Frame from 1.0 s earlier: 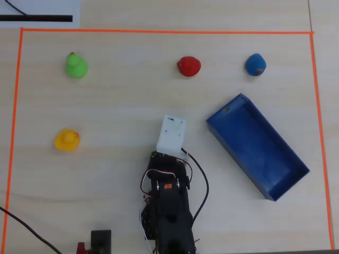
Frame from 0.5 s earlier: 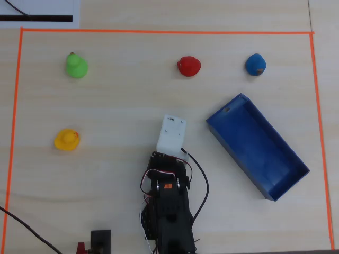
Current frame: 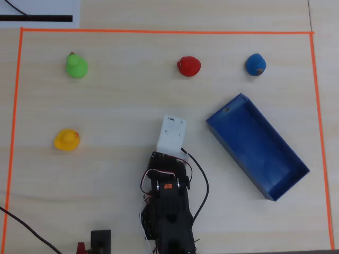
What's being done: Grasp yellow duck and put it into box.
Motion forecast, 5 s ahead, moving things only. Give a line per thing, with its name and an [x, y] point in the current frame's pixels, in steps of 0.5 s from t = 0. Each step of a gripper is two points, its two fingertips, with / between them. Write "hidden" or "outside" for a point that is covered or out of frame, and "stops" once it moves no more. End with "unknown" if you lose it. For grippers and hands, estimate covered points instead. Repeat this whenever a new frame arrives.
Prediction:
yellow rubber duck: [67, 140] [67, 140] [67, 140] [67, 140] hidden hidden [68, 139] [69, 138] [171, 116] [272, 148] [271, 154]
gripper: [164, 157]/[164, 157] [163, 149]/[141, 143] [139, 133]/[107, 122] [97, 154]/[61, 148] [84, 147]/[50, 138] [84, 147]/[52, 137] [78, 149]/[46, 139] [75, 146]/[66, 142] [124, 103]/[119, 100] [278, 145]/[276, 140] [276, 158]/[274, 154]

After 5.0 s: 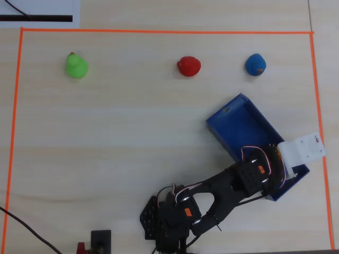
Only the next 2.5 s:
gripper: [276, 158]/[274, 154] [276, 157]/[268, 133] [221, 122]/[221, 122] [159, 158]/[159, 158] [162, 157]/[161, 156] [162, 157]/[161, 156]

